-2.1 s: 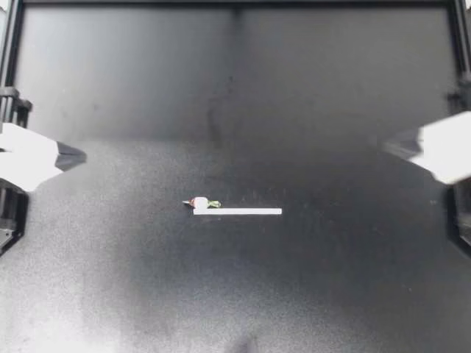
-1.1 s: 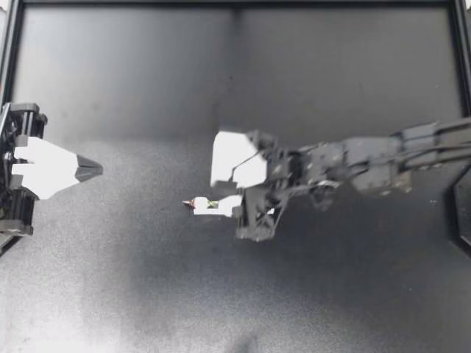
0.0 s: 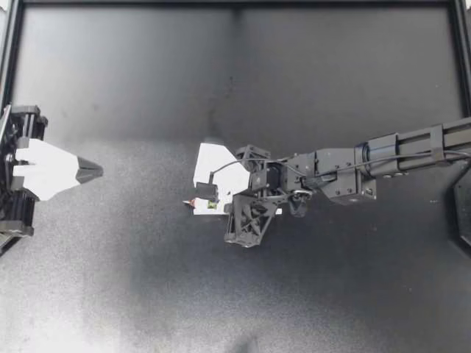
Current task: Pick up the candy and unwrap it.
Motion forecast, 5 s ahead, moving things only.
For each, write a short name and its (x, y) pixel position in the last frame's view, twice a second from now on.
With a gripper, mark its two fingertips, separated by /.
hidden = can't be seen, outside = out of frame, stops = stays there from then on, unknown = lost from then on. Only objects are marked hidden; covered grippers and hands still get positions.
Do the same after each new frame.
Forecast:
red, white and green candy wrapper: (202, 203) (194, 193) (214, 180) (218, 182) (216, 186) (215, 188) (216, 188) (216, 188) (217, 182) (219, 177) (224, 174)
robot's left gripper: (91, 170)/(91, 172) (96, 172)/(96, 178) (145, 157)/(143, 196) (181, 161)/(179, 199) (184, 162)/(182, 201) (188, 179)/(188, 187) (181, 185)/(181, 185) (180, 186)/(180, 186) (189, 182)/(189, 182) (187, 177)/(187, 177) (193, 177)/(193, 177)
robot's right gripper: (218, 209)/(220, 197) (212, 198)/(212, 197) (244, 178)/(244, 178) (245, 194)/(245, 193) (241, 193)/(241, 193) (241, 193)/(241, 193) (248, 194)/(248, 193) (251, 190)/(251, 190) (240, 189)/(240, 188) (244, 186)/(244, 185) (249, 184)/(250, 177)

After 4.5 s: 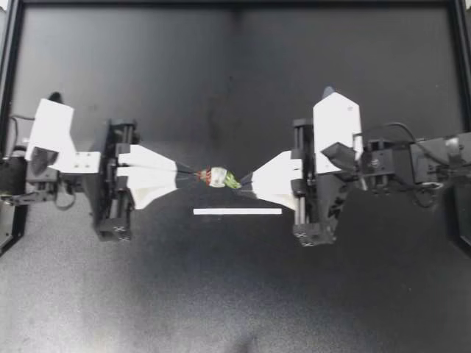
red, white and green candy wrapper: (219, 177) (224, 174) (222, 179) (223, 178) (221, 182) (220, 183) (219, 183) (219, 188) (223, 182) (229, 172) (235, 163)
white oval candy: hidden hidden hidden hidden hidden hidden hidden (222, 215) (215, 233) (208, 256) (200, 278)
robot's left gripper: (187, 177)/(187, 177) (193, 177)/(193, 177) (188, 179)/(188, 179) (190, 178)/(190, 178) (190, 179)/(190, 179) (186, 172)/(185, 195) (205, 164)/(205, 205) (211, 151)/(217, 189) (207, 151)/(213, 187) (195, 157)/(196, 199) (196, 158)/(196, 193)
robot's right gripper: (244, 186)/(244, 185) (249, 184)/(250, 177) (245, 193)/(248, 150) (222, 193)/(225, 150) (223, 175)/(223, 169) (223, 171)/(223, 171) (223, 171)/(223, 171) (222, 188)/(222, 188) (227, 174)/(227, 174) (230, 171)/(230, 171) (232, 194)/(237, 154)

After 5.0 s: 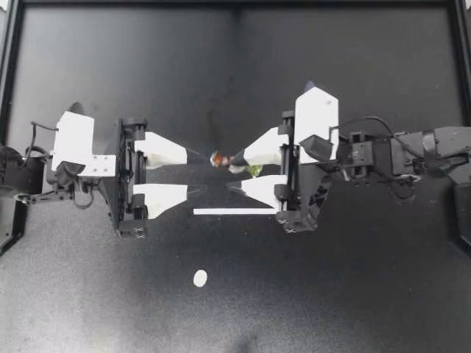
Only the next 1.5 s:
red, white and green candy wrapper: (235, 163) (243, 159) (250, 154) (255, 152)
robot's left gripper: (196, 158)/(196, 193) (192, 155)/(192, 187) (195, 150)/(195, 183) (194, 146)/(194, 180)
robot's right gripper: (232, 194)/(237, 154) (252, 187)/(253, 145) (260, 187)/(261, 145) (262, 186)/(262, 143)

